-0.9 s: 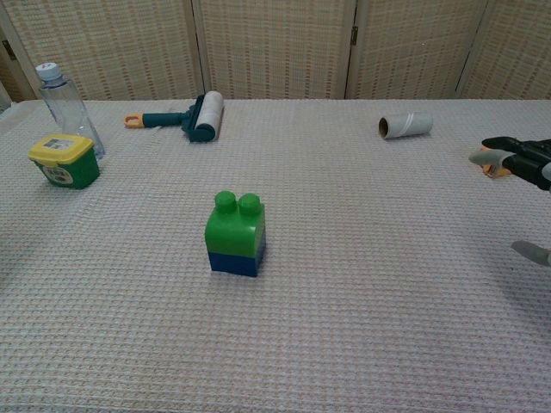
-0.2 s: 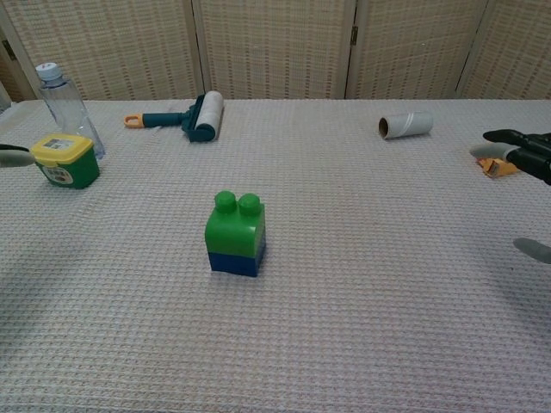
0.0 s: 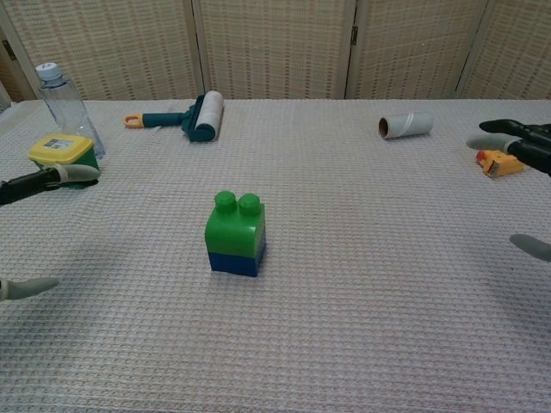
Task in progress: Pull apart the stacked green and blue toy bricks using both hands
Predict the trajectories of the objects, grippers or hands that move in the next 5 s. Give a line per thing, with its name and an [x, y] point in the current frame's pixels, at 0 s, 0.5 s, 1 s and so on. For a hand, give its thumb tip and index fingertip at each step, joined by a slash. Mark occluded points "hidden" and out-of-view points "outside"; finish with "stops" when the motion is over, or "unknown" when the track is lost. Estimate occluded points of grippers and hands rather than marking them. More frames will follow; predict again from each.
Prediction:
green toy brick: [236, 225] [236, 225] [236, 225] [236, 225] [236, 227] [237, 228] [235, 222] [229, 211] [223, 175] [226, 165] [223, 163]
blue toy brick: [238, 247] [238, 247] [238, 247] [238, 247] [238, 248] [239, 250] [236, 244] [231, 235] [228, 204] [231, 195] [229, 192]
left robot hand: [59, 281]/[100, 174] [140, 250]/[154, 174] [190, 247]/[195, 173] [211, 252]/[215, 176] [222, 250]/[225, 177] [228, 249]/[233, 186] [227, 243]/[232, 190] [220, 233]/[223, 183] [213, 199]/[215, 152] [216, 189]/[218, 142] [215, 186]/[216, 142]
right robot hand: [510, 238]/[466, 143] [512, 232]/[470, 135] [513, 234]/[470, 137] [513, 235]/[470, 137] [513, 236]/[470, 138] [513, 236]/[469, 138] [512, 238]/[468, 141] [498, 249]/[452, 158] [421, 267]/[383, 185] [332, 245]/[316, 180] [287, 238]/[278, 176]

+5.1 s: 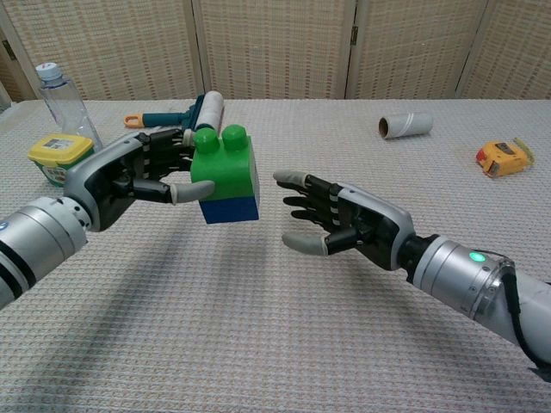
green toy brick: [223, 163] [226, 161] [232, 157] [237, 153] [234, 131] [226, 114] [163, 154] [162, 207] [178, 203] [193, 183] [198, 196]
blue toy brick: [229, 192] [232, 190] [238, 188] [240, 186] [241, 187] [244, 188] [275, 199] [323, 219] [319, 217] [271, 225] [270, 225]
left robot hand: [215, 186]/[216, 142] [217, 182]/[219, 139] [223, 180]/[224, 136] [229, 175]/[230, 132] [226, 153]/[226, 110] [219, 136]/[218, 93] [154, 176]/[160, 127] [152, 227]/[161, 181] [160, 228]/[170, 172] [146, 232]/[166, 147] [102, 237]/[140, 140]
right robot hand: [282, 237]/[273, 176] [258, 214]/[251, 157] [247, 212]/[243, 159] [238, 211]/[240, 162] [238, 214]/[242, 162] [243, 216]/[246, 162] [278, 227]/[269, 170] [329, 245]/[308, 194] [343, 237]/[313, 174] [361, 215]/[326, 140] [448, 220]/[409, 136]

